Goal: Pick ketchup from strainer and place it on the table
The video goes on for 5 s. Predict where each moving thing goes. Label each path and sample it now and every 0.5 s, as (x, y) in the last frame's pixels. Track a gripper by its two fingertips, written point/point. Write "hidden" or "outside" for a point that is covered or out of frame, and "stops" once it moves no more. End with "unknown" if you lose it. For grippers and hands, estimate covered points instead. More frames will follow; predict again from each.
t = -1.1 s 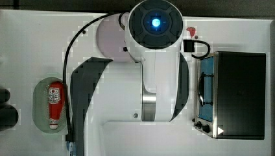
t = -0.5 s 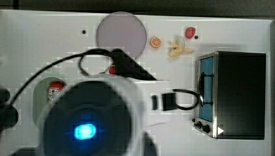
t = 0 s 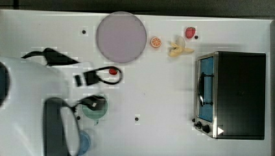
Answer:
red ketchup bottle: hidden (56, 103) (56, 103) (56, 103) (56, 103) (56, 103) (57, 102) (54, 97) (56, 83) (79, 72) hidden
gripper: (96, 99)/(69, 86) (61, 106)/(36, 101) (44, 105)/(20, 105) (59, 107)/(39, 106) (63, 110)/(43, 109) (65, 105)/(48, 104) (62, 103)/(50, 103) (55, 101)/(42, 99) (56, 90)/(40, 88) (108, 71)/(91, 67) (167, 74)/(153, 67)

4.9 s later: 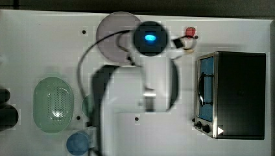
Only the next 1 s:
gripper: (157, 70)/(142, 64) (174, 88)/(161, 81) (160, 92)/(148, 88)

